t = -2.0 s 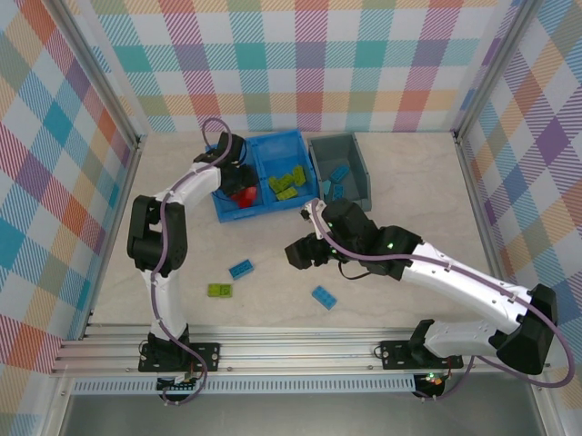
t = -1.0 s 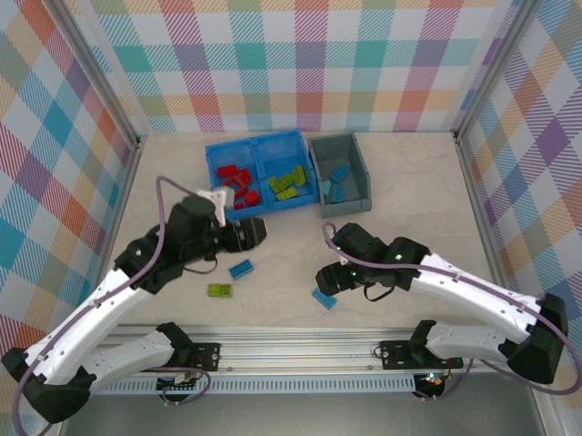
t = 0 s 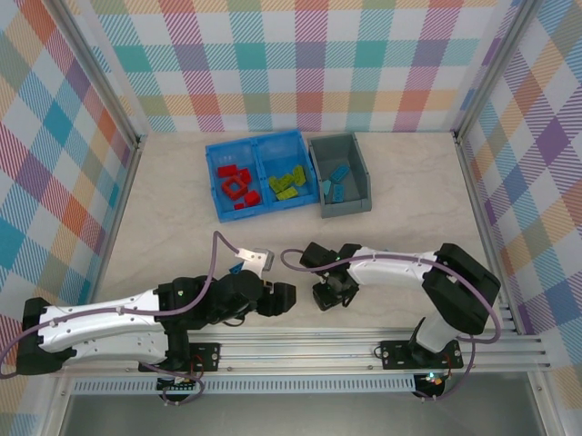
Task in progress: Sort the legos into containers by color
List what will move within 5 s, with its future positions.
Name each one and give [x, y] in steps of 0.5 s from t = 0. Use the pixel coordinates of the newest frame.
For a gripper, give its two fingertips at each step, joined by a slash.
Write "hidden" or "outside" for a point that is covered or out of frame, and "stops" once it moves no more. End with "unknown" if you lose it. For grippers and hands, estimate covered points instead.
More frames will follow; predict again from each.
small blue lego brick: [386, 258] [386, 258] [386, 258] [386, 258] [386, 258] hidden hidden hidden hidden [367, 259] [367, 259]
robot's left gripper: [272, 285]/[294, 290] [292, 274]/[316, 280] [303, 243]/[328, 246] [307, 240]/[332, 244] [346, 253]/[371, 258] [379, 274]/[403, 277] [391, 270]/[409, 272] [394, 266]/[401, 267] [375, 275]/[382, 276] [325, 239]/[332, 240] [240, 208]/[247, 207]
robot's right gripper: [324, 303]/[336, 297] [341, 230]/[350, 228] [344, 187]/[352, 187] [339, 194]/[356, 193] [363, 166]/[383, 168] [403, 214]/[430, 218] [419, 243]/[445, 248] [415, 247]/[441, 252] [409, 237]/[435, 242] [379, 227]/[401, 227] [305, 247]/[325, 240]

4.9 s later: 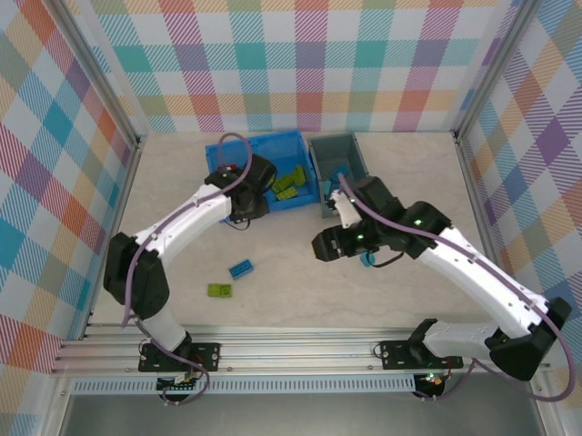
small blue lego brick: [367, 259] [367, 259] [367, 259] [367, 259] [367, 259] [367, 259] [367, 259] [367, 259] hidden hidden [327, 169]
robot's left gripper: [248, 213]/[254, 211] [237, 197]/[243, 196] [230, 197]/[240, 199] [225, 183]/[238, 184] [287, 257]/[309, 264] [312, 277]/[334, 287] [312, 273]/[333, 283] [303, 266]/[326, 275] [286, 216]/[310, 217] [320, 195]/[346, 199] [300, 201]/[326, 204]
robot's right gripper: [316, 249]/[335, 242] [299, 239]/[318, 232] [305, 241]/[328, 235] [327, 230]/[352, 229] [357, 251]/[384, 259] [361, 251]/[380, 267] [360, 254]/[372, 268] [360, 247]/[367, 252] [335, 170]/[343, 173] [326, 157]/[335, 161] [323, 155]/[339, 162]

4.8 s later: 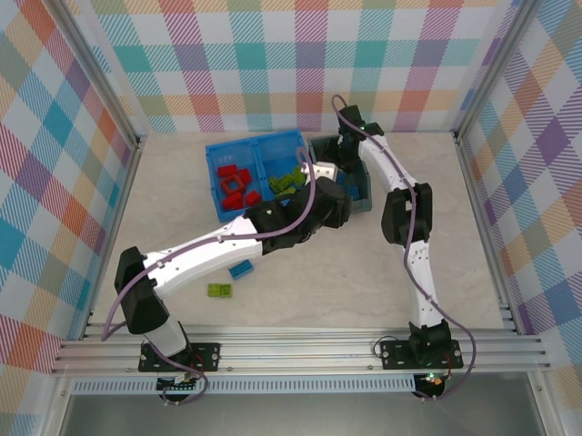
robot's left gripper: [317, 195]/[343, 199] [248, 231]/[274, 229] [205, 268]/[230, 259] [205, 297]/[222, 279] [209, 299]/[216, 278] [215, 292]/[217, 279] [210, 270]/[212, 263] [258, 183]/[264, 178] [284, 157]/[290, 154] [275, 169]/[289, 164] [271, 153]/[291, 145]
robot's right gripper: [322, 161]/[337, 167] [327, 142]/[346, 149] [298, 236]/[316, 227] [287, 286]/[302, 272] [282, 288]/[297, 274] [281, 290]/[296, 276] [284, 285]/[299, 271] [301, 240]/[323, 231] [308, 208]/[331, 204] [305, 212]/[328, 208] [291, 245]/[312, 231]

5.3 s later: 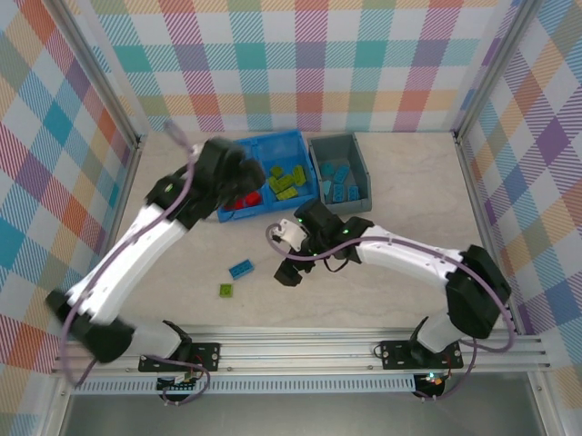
long blue lego brick: [241, 270] [241, 270] [240, 269] [236, 260] [235, 261] hidden hidden hidden hidden [332, 167] [332, 167]
robot's left gripper: [234, 184]/[257, 173] [193, 271]/[213, 259] [191, 275]/[210, 263] [188, 275]/[206, 263] [190, 274]/[208, 262] [266, 235]/[287, 229] [302, 226]/[326, 225] [328, 197]/[354, 197] [326, 191]/[353, 192] [252, 234]/[280, 231] [206, 292]/[235, 287]
robot's right gripper: [278, 275]/[291, 248] [257, 279]/[259, 250] [244, 275]/[246, 251] [237, 267]/[238, 258] [246, 266]/[249, 258] [322, 188]/[330, 185] [330, 166]/[337, 166] [321, 172]/[329, 170] [319, 170]/[332, 167] [326, 145]/[343, 140] [280, 293]/[294, 274]

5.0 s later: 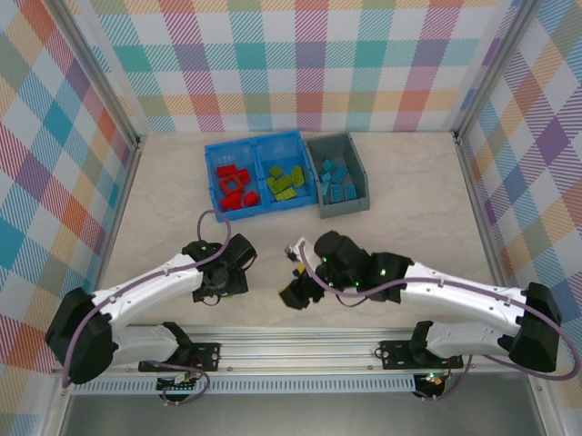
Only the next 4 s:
robot's left gripper: [206, 292]/[235, 286] [218, 293]/[236, 290] [236, 263]/[246, 261] [284, 184]/[294, 182] [280, 165]/[290, 163] [277, 170]/[295, 166] [244, 151]/[276, 139] [165, 244]/[199, 232] [170, 233]/[202, 226]
robot's right gripper: [280, 292]/[294, 273] [280, 299]/[295, 281] [292, 277]/[312, 258] [304, 196]/[331, 187] [293, 183]/[318, 175] [295, 186]/[321, 177] [344, 178]/[380, 176] [393, 222]/[428, 225] [391, 215]/[421, 218]

